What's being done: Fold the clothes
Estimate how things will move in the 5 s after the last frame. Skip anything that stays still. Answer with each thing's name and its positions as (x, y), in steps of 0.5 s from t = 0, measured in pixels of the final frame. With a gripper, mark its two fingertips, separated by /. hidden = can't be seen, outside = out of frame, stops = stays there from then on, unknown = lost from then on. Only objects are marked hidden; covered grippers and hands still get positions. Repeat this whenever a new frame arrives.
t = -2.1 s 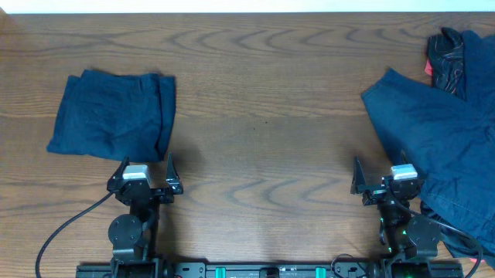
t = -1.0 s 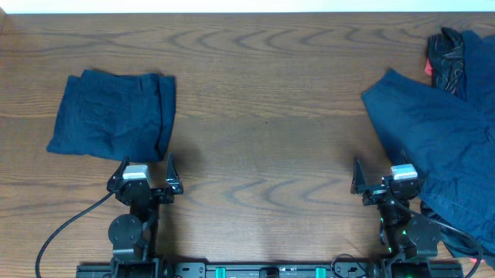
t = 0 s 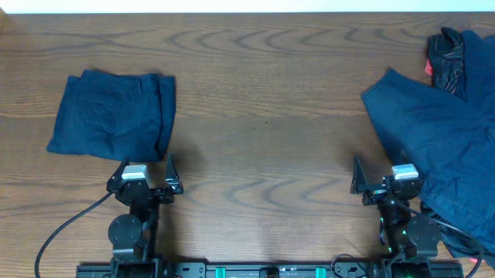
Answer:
navy blue shorts: (450, 143) (450, 143) (450, 143) (451, 143) (445, 137) (414, 108) (396, 91) stops
black patterned garment with red trim: (464, 139) (464, 139) (464, 139) (464, 139) (463, 139) (455, 142) (450, 143) stops
robot's left gripper: (128, 159)/(170, 157) (120, 156)/(165, 152) (127, 148)/(170, 144) (134, 150)/(175, 146) (135, 150)/(175, 147) (135, 150)/(176, 146) (137, 145)/(177, 142) (193, 124)/(228, 128) (278, 138)/(308, 142) (311, 143)/(338, 142) (331, 144)/(341, 143)
robot's right gripper: (356, 157)/(399, 151) (368, 146)/(414, 145) (374, 116)/(417, 116) (367, 123)/(397, 120) (387, 122)/(387, 122) (361, 32)/(361, 32) (341, 68)/(382, 66) (391, 115)/(434, 122) (413, 123)/(456, 137) (415, 123)/(459, 137) (418, 120)/(463, 135)

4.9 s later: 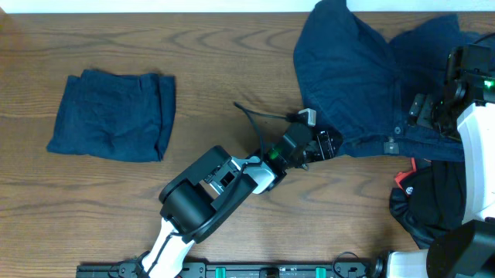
navy blue shorts: (396, 91) (394, 92) (319, 97) (276, 103) (276, 103) (276, 104) (280, 122) (276, 122) stops
black patterned garment with red trim: (450, 143) (450, 143) (450, 143) (450, 143) (450, 143) (450, 143) (460, 137) (464, 134) stops
robot's left gripper: (328, 142)/(345, 140) (331, 149)/(332, 149) (201, 96)/(214, 92) (213, 162)/(243, 150) (261, 165)/(285, 167) (268, 181)/(290, 181) (240, 220)/(267, 215) (221, 194)/(251, 184) (188, 199)/(224, 187) (202, 206)/(225, 192) (220, 195)/(221, 195)
robot's right gripper: (419, 120)/(464, 135) (418, 120)/(463, 135) (419, 120)/(464, 135) (411, 126)/(436, 133) (397, 146)/(401, 147) (407, 158)/(407, 158) (465, 173)/(465, 173) (452, 141)/(463, 152) (387, 164)/(402, 175) (371, 169)/(387, 178) (367, 176)/(383, 185)

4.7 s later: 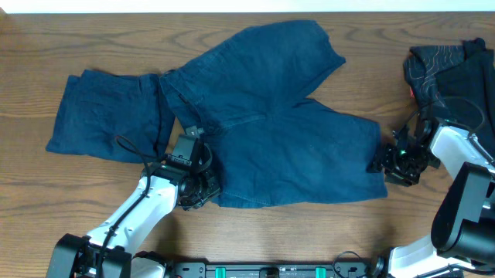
navy blue shorts: (275, 120) (275, 123) (276, 125) (275, 128) (269, 132) (265, 134) (268, 131) (267, 129) (261, 131) (260, 131) (265, 134)
robot's left gripper: (212, 195)/(220, 190) (223, 197)/(223, 196) (220, 206)/(221, 205) (220, 206)/(221, 206) (217, 214)/(218, 213) (215, 223)/(216, 223) (196, 186)/(197, 186) (179, 158)/(180, 157) (145, 158)/(167, 138) (176, 150)/(186, 143) (190, 171)/(205, 164)
robot's right gripper: (369, 171)/(385, 179) (369, 179)/(386, 188) (374, 192)/(396, 205) (376, 188)/(393, 201) (383, 188)/(383, 188) (411, 139)/(411, 139) (397, 87)/(397, 87) (333, 58)/(333, 58) (330, 70)/(343, 70) (326, 95)/(333, 95) (336, 126)/(339, 125)

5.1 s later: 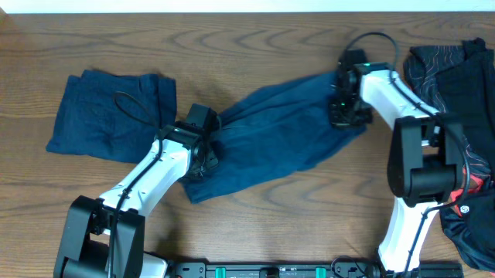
navy blue shorts: (271, 134) (300, 140) (300, 140) (300, 140) (300, 140) (297, 140) (294, 140) (294, 140) (297, 137) (282, 130) (261, 134)
robot's left gripper: (188, 171)/(207, 163) (197, 159)/(217, 151) (197, 164)/(217, 156) (197, 164)/(216, 157) (188, 164)/(214, 153) (191, 170)/(217, 159) (189, 171)/(221, 157) (201, 167)/(230, 155) (226, 150)/(227, 150) (225, 134)/(226, 133) (226, 122)/(227, 121)
robot's right gripper: (343, 129)/(345, 129) (374, 122)/(382, 123) (352, 97)/(361, 98) (345, 92)/(356, 94) (318, 104)/(331, 102) (289, 110)/(301, 107) (297, 105)/(311, 102) (306, 115)/(319, 112) (313, 124)/(313, 124) (267, 155)/(267, 155) (233, 168)/(234, 168)

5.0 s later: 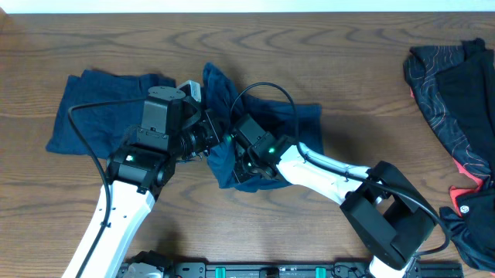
navy blue shorts: (261, 134) (270, 137) (293, 134) (303, 135) (303, 139) (305, 141) (306, 141) (306, 141) (262, 121) (175, 106) (117, 105)
robot's left gripper: (226, 122)/(227, 121) (229, 124)/(230, 124) (265, 112)/(266, 111) (311, 133)/(313, 133) (304, 123)/(313, 123) (246, 118)/(255, 116) (248, 124)/(268, 121) (262, 128)/(284, 127) (259, 129)/(260, 129) (110, 80)/(111, 80) (47, 128)/(73, 106)
robot's right gripper: (233, 168)/(234, 168) (305, 135)/(306, 135) (330, 159)/(330, 159) (329, 159)/(330, 159) (337, 170)/(337, 170) (350, 113)/(351, 113) (332, 170)/(333, 170) (345, 167)/(346, 167) (352, 168)/(352, 168) (360, 157)/(361, 157) (360, 158)/(361, 159)

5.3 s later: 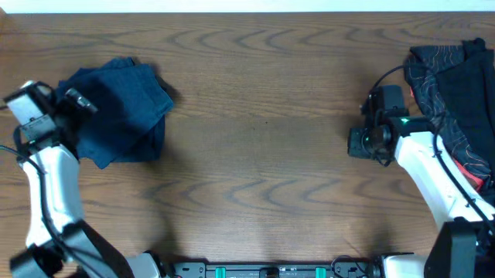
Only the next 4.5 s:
robot's left gripper: (48, 122)/(79, 97) (152, 137)/(191, 135) (119, 152)/(167, 150) (117, 160)/(166, 158) (117, 160)/(166, 158) (117, 160)/(166, 158) (117, 160)/(166, 158) (117, 160)/(166, 158) (117, 160)/(166, 158) (118, 183)/(165, 179)
robot's right gripper: (355, 146)/(360, 147) (380, 114)/(420, 126) (398, 147)/(443, 160) (385, 182)/(428, 196) (379, 167)/(424, 174) (372, 152)/(422, 147) (357, 158)/(401, 150) stops

